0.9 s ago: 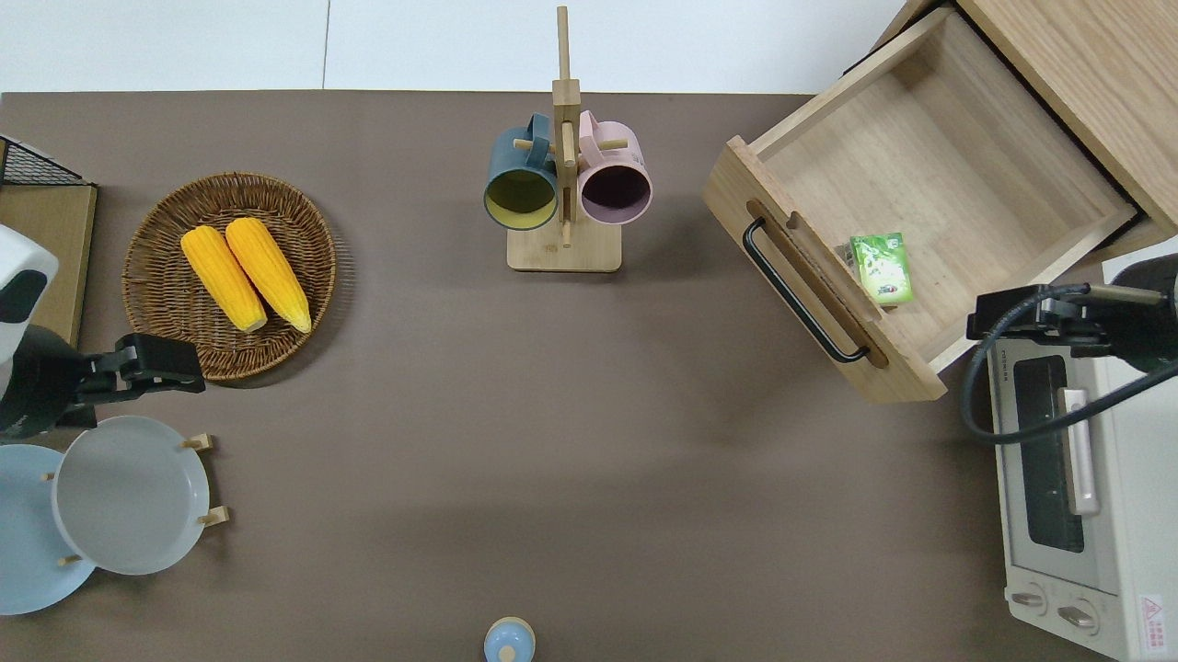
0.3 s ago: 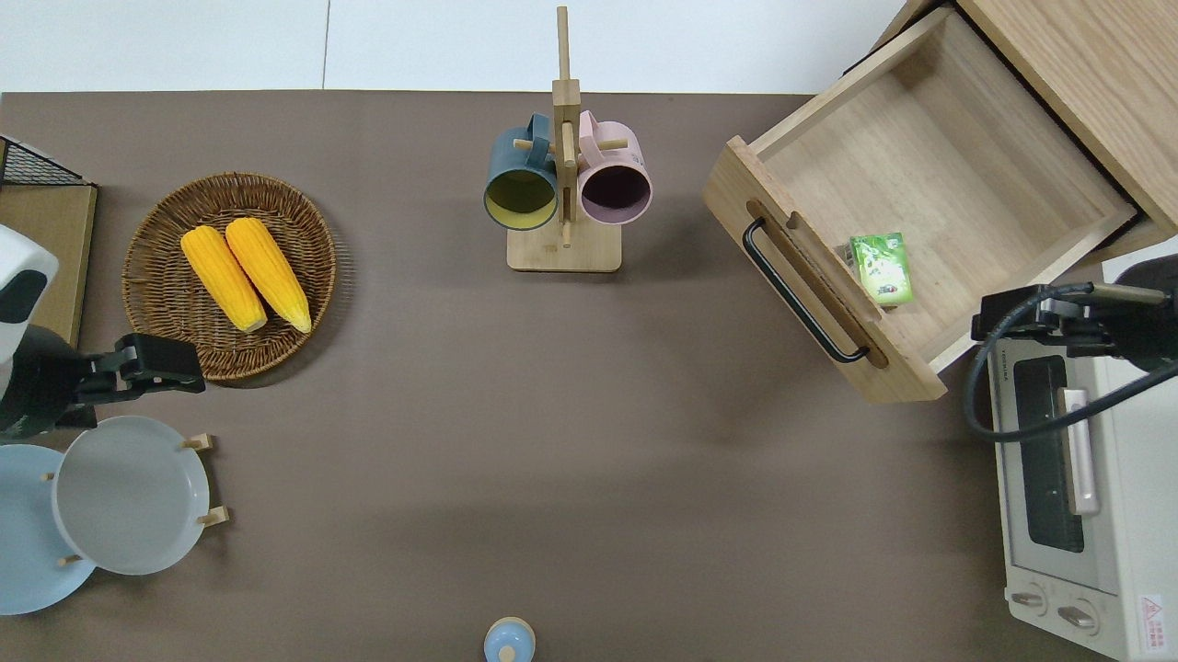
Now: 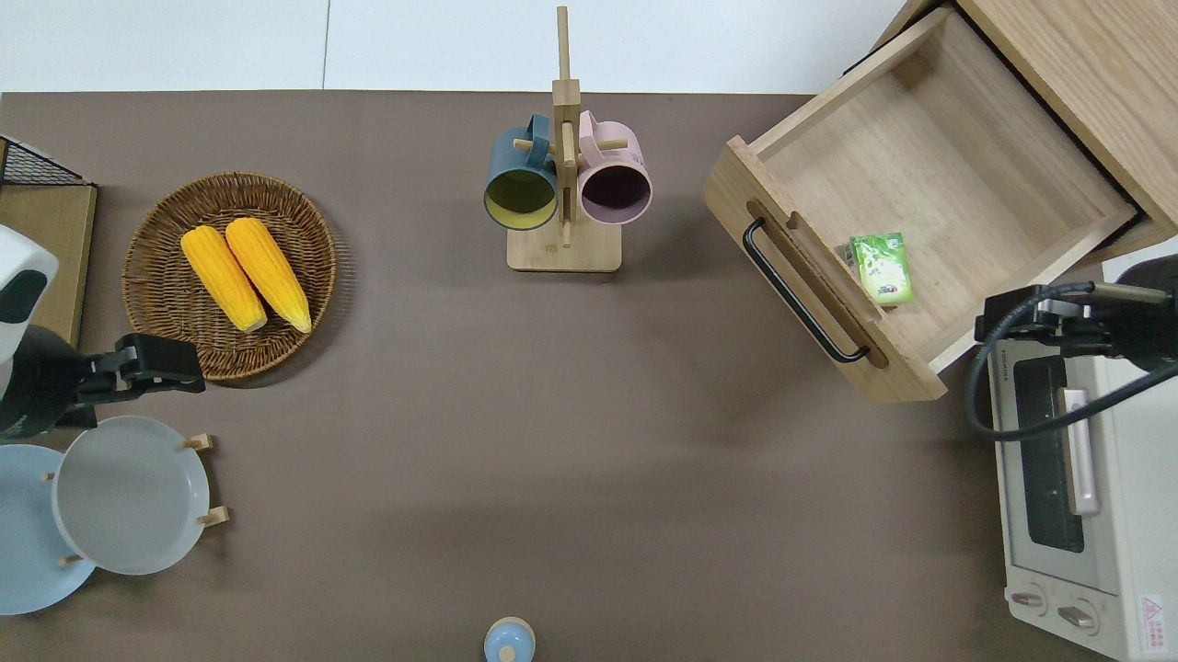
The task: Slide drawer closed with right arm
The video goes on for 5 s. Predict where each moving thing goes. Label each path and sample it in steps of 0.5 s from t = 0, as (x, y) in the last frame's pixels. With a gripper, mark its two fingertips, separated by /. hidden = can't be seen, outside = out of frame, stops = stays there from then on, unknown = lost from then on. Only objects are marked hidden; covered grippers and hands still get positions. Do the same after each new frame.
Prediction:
wooden drawer with black handle: (924, 204) (924, 204) (924, 204) (924, 204) (924, 204) (924, 204) (928, 201) (956, 180) (984, 159) (1015, 136) (1057, 105)
right gripper: (987, 305)/(977, 335) (1007, 313)/(997, 342) (1007, 314)/(998, 344) (913, 331)/(903, 360) (778, 351)/(781, 377) (768, 331)/(778, 351) (785, 303)/(798, 320) (824, 272)/(837, 288) (862, 240)/(875, 257) (902, 209)/(915, 225) (947, 178)/(960, 194)

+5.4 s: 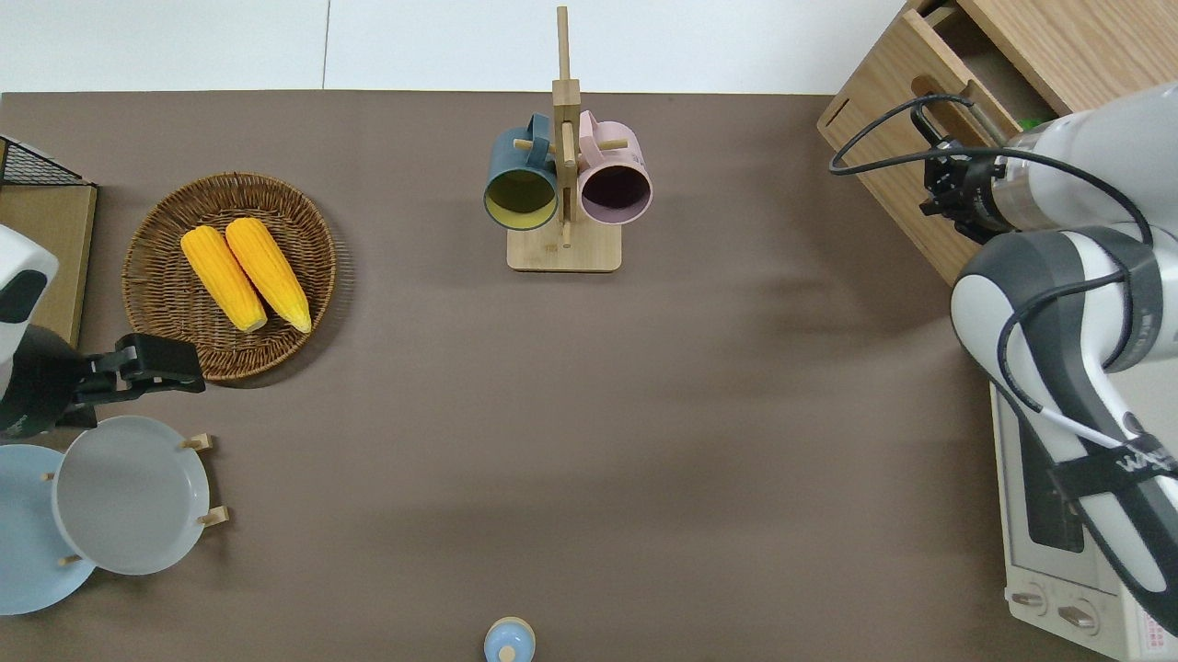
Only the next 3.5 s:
wooden drawer with black handle: (1090, 81) (1112, 64) stops
right gripper: (983, 153)/(996, 169) (1007, 136)/(1020, 153) (1007, 136)/(1020, 153) (996, 139)/(1007, 155) (945, 184)/(949, 206) (912, 292)/(913, 318) (911, 348)/(912, 377) (917, 364)/(918, 393)

